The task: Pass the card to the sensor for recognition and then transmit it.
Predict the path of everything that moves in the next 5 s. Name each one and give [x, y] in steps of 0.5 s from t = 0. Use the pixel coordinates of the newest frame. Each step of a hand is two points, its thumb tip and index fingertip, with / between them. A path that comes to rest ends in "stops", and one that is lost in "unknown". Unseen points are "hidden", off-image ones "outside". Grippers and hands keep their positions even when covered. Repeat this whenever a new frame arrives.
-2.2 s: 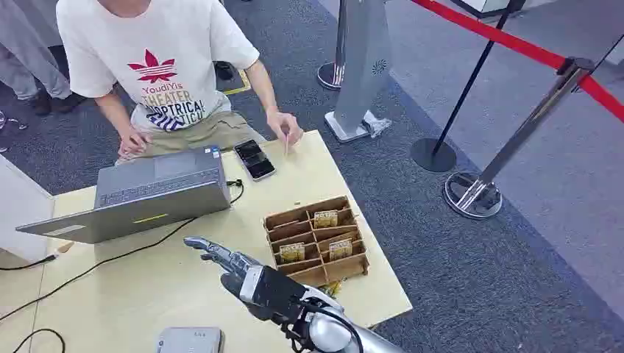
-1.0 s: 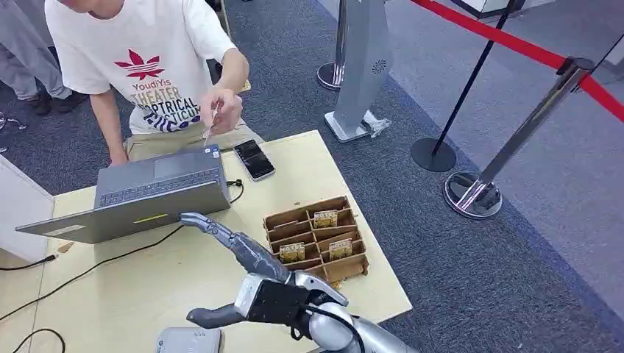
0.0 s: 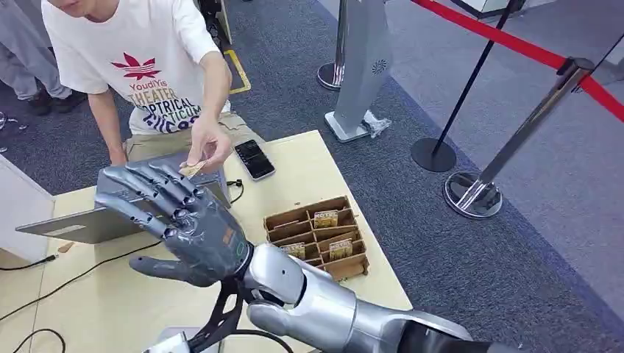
yellow printed card: [193, 169] [173, 194] [153, 220] [151, 220] [160, 203] [154, 224] [123, 300] [125, 341] [144, 346] [150, 347] hidden
robot hand: [131, 262]/[97, 198] [140, 253]/[96, 198] [150, 244]/[95, 197] [156, 229]/[111, 194] [159, 210]/[139, 190] [146, 227]/[140, 214] [111, 298]/[103, 279] [124, 348]/[112, 331] [142, 352]/[138, 333] [152, 352]/[148, 334] [171, 352]/[164, 334]
human hand on the right: [190, 163]/[202, 169] [177, 180]/[188, 185] [164, 196]/[175, 202] [174, 187]/[185, 192] [199, 161]/[209, 164] [235, 148]/[244, 149] [286, 156]/[295, 153] [297, 158]/[306, 155] [296, 160]/[307, 161] [296, 163]/[310, 167] [296, 162]/[314, 161]

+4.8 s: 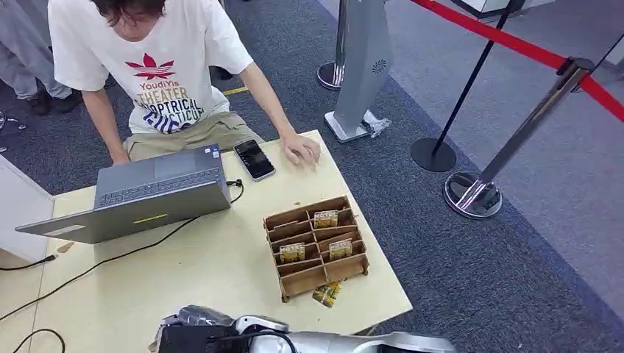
yellow printed card: [156, 348] hidden hidden [194, 341] [200, 342] [208, 343] [176, 289] [170, 216] [175, 145] [175, 130] [175, 135]
robot hand: [161, 352]/[156, 335] [181, 352]/[172, 330] [191, 351]/[176, 322] [193, 347]/[175, 316] [193, 340]/[182, 317] [194, 334]/[188, 314] [169, 280]/[167, 263] [164, 208]/[163, 188] [169, 139]/[171, 120] [171, 135]/[174, 109] [166, 157]/[166, 104]
human hand on the right: [296, 163]/[313, 166] [296, 162]/[311, 162] [295, 161]/[305, 162] [296, 156]/[305, 153] [296, 157]/[305, 154] [295, 163]/[312, 165] [296, 165]/[307, 168] [295, 157]/[305, 158] [223, 128]/[231, 141] [157, 139]/[146, 150] [181, 140]/[169, 151]

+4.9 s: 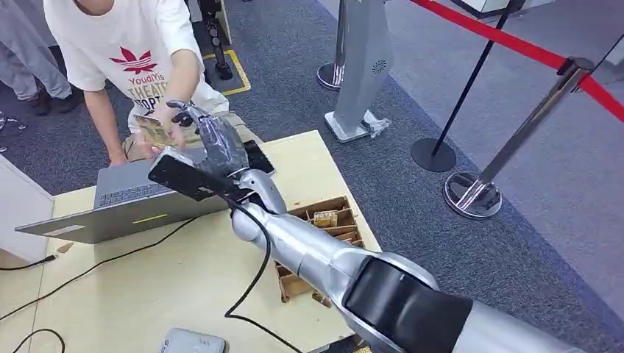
yellow printed card: [155, 132] [254, 149] [294, 158] [295, 160] [296, 161] [295, 157] [297, 152] stops
robot hand: [167, 150]/[168, 103] [165, 184]/[158, 105] [185, 212]/[177, 126] [221, 234]/[214, 161] [245, 251]/[239, 188] [251, 255]/[240, 204] [260, 250]/[245, 210] [271, 244]/[256, 209] [281, 238]/[268, 209] [286, 234]/[275, 209] [289, 233]/[281, 211]
human hand on the right: [162, 139]/[147, 152] [257, 143]/[258, 147] [293, 148]/[301, 147] [289, 153]/[299, 152] [288, 155]/[297, 153] [289, 151]/[297, 150] stops
human hand on the left: [129, 163]/[123, 172] [143, 150]/[137, 160] [153, 144]/[147, 154] [162, 141]/[154, 151] [149, 142]/[143, 153] [138, 158]/[131, 166] stops

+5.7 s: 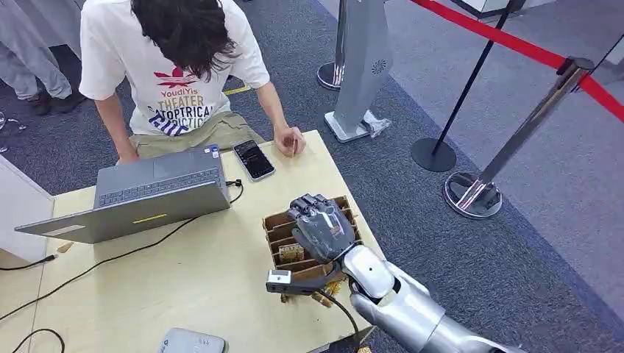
yellow hotel card: [287, 229] hidden hidden hidden hidden [281, 223] [268, 198] [249, 163] [217, 153] [217, 153] [249, 158]
robot hand: [293, 232]/[289, 213] [291, 232]/[287, 214] [289, 232]/[284, 216] [287, 232]/[283, 218] [287, 232]/[283, 218] [280, 226]/[276, 212] [268, 202]/[264, 188] [253, 164]/[249, 151] [222, 148]/[213, 136] [198, 170]/[191, 142] [191, 214]/[188, 159]
human hand on the right: [290, 152]/[297, 151] [290, 148]/[297, 145] [290, 143]/[297, 138] [290, 142]/[297, 135] [292, 153]/[302, 144] [289, 151]/[297, 148] [286, 150]/[295, 146] [286, 148]/[295, 145] [219, 146]/[235, 142] [199, 150]/[217, 144] [237, 153]/[253, 147]
human hand on the left: [138, 159]/[133, 168] [138, 159]/[132, 168] [138, 159]/[132, 168] [138, 159]/[132, 168] [138, 159]/[132, 168] [137, 159]/[132, 168] [137, 159]/[132, 168] [137, 159]/[132, 168] [137, 159]/[131, 168] [144, 155]/[138, 164] [155, 148]/[150, 157]

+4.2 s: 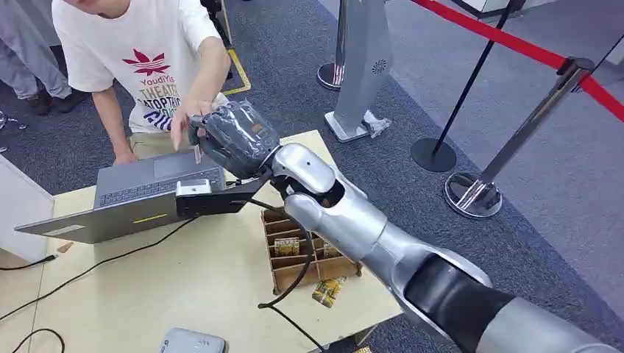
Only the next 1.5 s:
yellow hotel card: [198, 150] [230, 155] [262, 161] [294, 166]
robot hand: [202, 144]/[192, 132] [195, 188]/[190, 149] [189, 231]/[188, 165] [182, 275]/[185, 182]
human hand on the right: [176, 147]/[196, 142] [214, 151]/[231, 145] [252, 155]/[267, 148] [290, 159]/[302, 151]
human hand on the left: [137, 159]/[131, 168] [148, 152]/[143, 161] [160, 145]/[155, 155] [172, 138]/[168, 148]

